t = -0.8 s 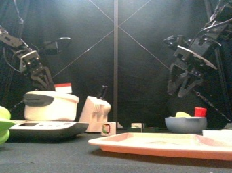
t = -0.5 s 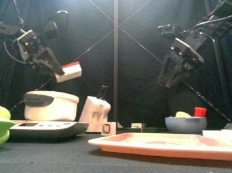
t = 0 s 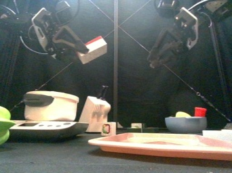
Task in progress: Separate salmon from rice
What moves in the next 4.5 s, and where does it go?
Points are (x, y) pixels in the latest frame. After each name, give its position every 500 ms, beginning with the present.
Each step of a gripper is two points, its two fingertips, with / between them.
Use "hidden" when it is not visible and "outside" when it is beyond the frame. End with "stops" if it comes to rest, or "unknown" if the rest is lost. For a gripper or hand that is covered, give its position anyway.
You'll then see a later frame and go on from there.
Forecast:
red salmon piece: (91, 44) (118, 56) (130, 52) (141, 49) (143, 50) (144, 52) (144, 51) (145, 51) (145, 52) (149, 52)
white rice block: (92, 51) (119, 64) (130, 60) (141, 57) (143, 59) (143, 60) (143, 59) (144, 59) (142, 60) (131, 78)
left gripper: (88, 52)/(79, 56) (115, 66)/(105, 72) (126, 63)/(116, 68) (138, 60)/(126, 65) (140, 61)/(128, 66) (139, 61)/(128, 67) (138, 59)/(128, 66) (137, 57)/(128, 64) (136, 58)/(127, 65) (125, 76)/(116, 81)
right gripper: (149, 60)/(152, 67) (145, 33)/(143, 45) (144, 37)/(145, 47) (143, 41)/(148, 50) (142, 45)/(149, 52) (143, 47)/(150, 54) (146, 47)/(151, 53) (149, 47)/(153, 52) (149, 49)/(153, 53) (154, 46)/(159, 51)

